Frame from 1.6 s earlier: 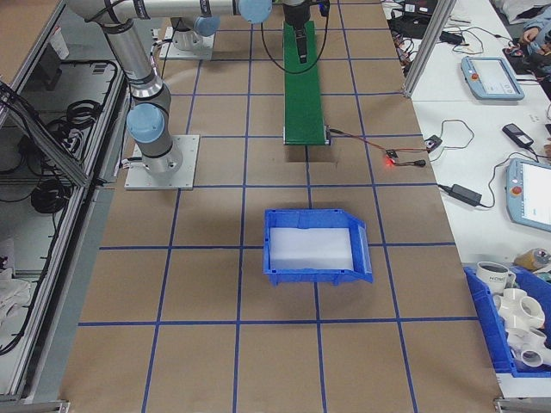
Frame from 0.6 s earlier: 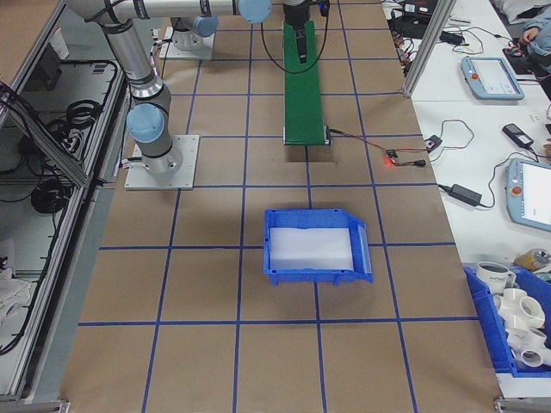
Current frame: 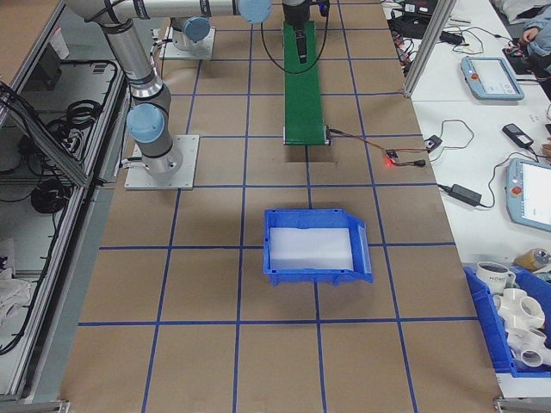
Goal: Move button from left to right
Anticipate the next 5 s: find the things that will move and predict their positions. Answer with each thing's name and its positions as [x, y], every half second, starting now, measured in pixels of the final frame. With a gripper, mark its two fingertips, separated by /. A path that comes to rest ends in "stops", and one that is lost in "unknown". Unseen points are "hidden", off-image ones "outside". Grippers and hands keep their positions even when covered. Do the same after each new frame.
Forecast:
black two-finger gripper: [303, 63]/[303, 58] [303, 63]/[303, 58] [303, 63]/[303, 58] [303, 63]/[303, 58] [303, 63]/[303, 58] [303, 63]/[303, 58] [303, 63]/[303, 58] [305, 66]/[305, 61] [310, 72]/[310, 67] [314, 78]/[314, 73] [313, 82]/[313, 77]

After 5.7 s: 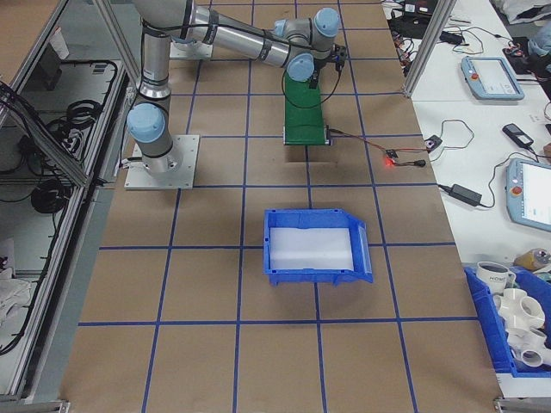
green push button with white base: hidden hidden [303, 97] [304, 102] [310, 109] [320, 116] [315, 152] [310, 188] [306, 223] [306, 233] [307, 243]
black two-finger gripper: [312, 89]/[312, 83] [309, 96]/[309, 91] [306, 103]/[306, 98] [305, 106]/[305, 102] [310, 111]/[310, 107] [320, 119]/[320, 115] [315, 155]/[315, 151] [310, 192]/[310, 187] [306, 227]/[306, 222] [306, 237]/[306, 232] [307, 247]/[307, 242]

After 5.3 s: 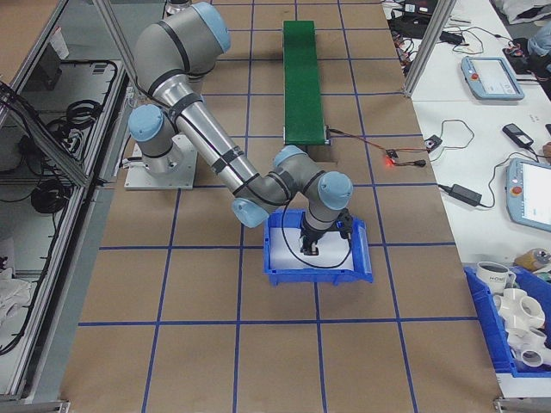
black two-finger gripper: [307, 254]/[307, 249] [307, 256]/[307, 251] [307, 257]/[307, 251] [307, 251]/[307, 245] [307, 244]/[307, 237] [311, 221]/[311, 213] [319, 161]/[319, 153] [316, 109]/[316, 103] [313, 59]/[312, 54] stops

